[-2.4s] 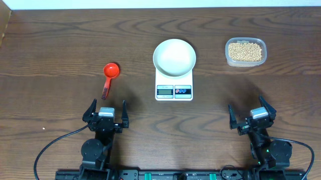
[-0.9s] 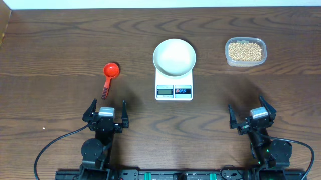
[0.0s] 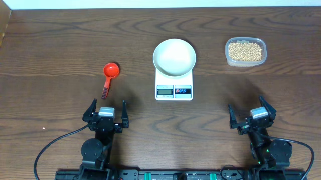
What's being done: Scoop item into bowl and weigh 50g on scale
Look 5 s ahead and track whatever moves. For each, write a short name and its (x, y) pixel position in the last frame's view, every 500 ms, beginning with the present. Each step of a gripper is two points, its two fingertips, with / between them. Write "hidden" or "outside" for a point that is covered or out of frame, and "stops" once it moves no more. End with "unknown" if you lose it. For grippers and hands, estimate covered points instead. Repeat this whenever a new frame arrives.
red measuring scoop: (110, 78) (110, 78) (110, 78) (110, 78) (110, 78) (110, 78) (110, 78) (110, 78) (111, 75) (105, 66) (105, 67)
robot's left gripper: (97, 100)/(123, 103) (97, 100)/(123, 102) (96, 87)/(123, 91) (89, 61)/(116, 64) (84, 57)/(106, 55) (91, 63)/(107, 62) (101, 70)/(112, 69) (104, 68)/(111, 68) (108, 68)/(108, 68) (95, 61)/(95, 61) (97, 70)/(98, 69)

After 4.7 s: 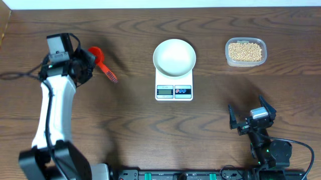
red measuring scoop: (100, 61) (107, 71) (110, 78) (115, 78) (125, 77) (137, 74) (148, 73) (153, 73) (155, 75) (156, 76) (160, 78)
robot's left gripper: (91, 62)/(92, 61) (100, 74)/(100, 74) (103, 83)/(103, 82) (107, 82)/(108, 81) (117, 77)/(117, 76) (128, 78)/(128, 77) (141, 77)/(141, 76) (145, 78)/(145, 78) (147, 80)/(147, 80) (148, 82)/(148, 81) (152, 83)/(152, 82)
robot's right gripper: (230, 105)/(257, 97) (230, 105)/(257, 96) (221, 109)/(248, 94) (212, 118)/(234, 96) (209, 97)/(222, 74) (204, 76)/(214, 66) (193, 71)/(201, 69) (170, 76)/(178, 74) (163, 81)/(169, 79) stops

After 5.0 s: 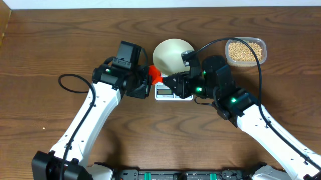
red measuring scoop: (160, 78) (160, 77) (163, 74) (167, 69) (202, 63) (238, 56) (258, 53) (254, 55) stops
robot's left gripper: (152, 83)/(152, 82) (152, 83)/(152, 82) (152, 83)/(152, 82) (149, 96)/(152, 78) (128, 92)/(140, 79) (131, 85)/(147, 77) (135, 86)/(151, 81) (136, 91)/(152, 86) (142, 102)/(149, 100) (163, 93)/(164, 93) (169, 92)/(170, 91)
robot's right gripper: (163, 80)/(167, 79) (164, 80)/(167, 80) (165, 81)/(165, 81) (176, 73)/(176, 73) (223, 63)/(223, 63) (253, 61)/(253, 61) (256, 60)/(256, 60) (255, 60)/(255, 60) stops

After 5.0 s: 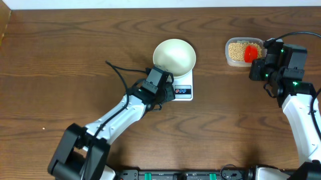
robot's left gripper: (169, 91)/(170, 91) (174, 90)/(175, 90) (177, 89)/(177, 89) stops

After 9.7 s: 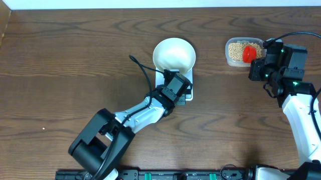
red measuring scoop: (251, 57) (249, 55) (250, 44) (263, 14) (267, 9) (266, 12) (266, 13) (266, 13) (266, 15) (265, 18) (265, 20)
robot's left gripper: (175, 91)/(176, 91) (170, 92)/(171, 92) (147, 75)/(147, 75) (140, 65)/(140, 65) (146, 77)/(147, 77) (146, 89)/(160, 94) (142, 91)/(163, 101) (140, 88)/(160, 103) (140, 89)/(159, 105) (140, 87)/(160, 101) (140, 87)/(160, 101)
robot's right gripper: (253, 62)/(253, 62) (253, 62)/(253, 62) (253, 48)/(253, 48) (271, 14)/(271, 14) (270, 14)/(270, 14) (270, 17)/(270, 17) (270, 18)/(270, 18) (270, 18)/(270, 18) (269, 20)/(269, 20) (269, 22)/(269, 22) (268, 23)/(268, 23)

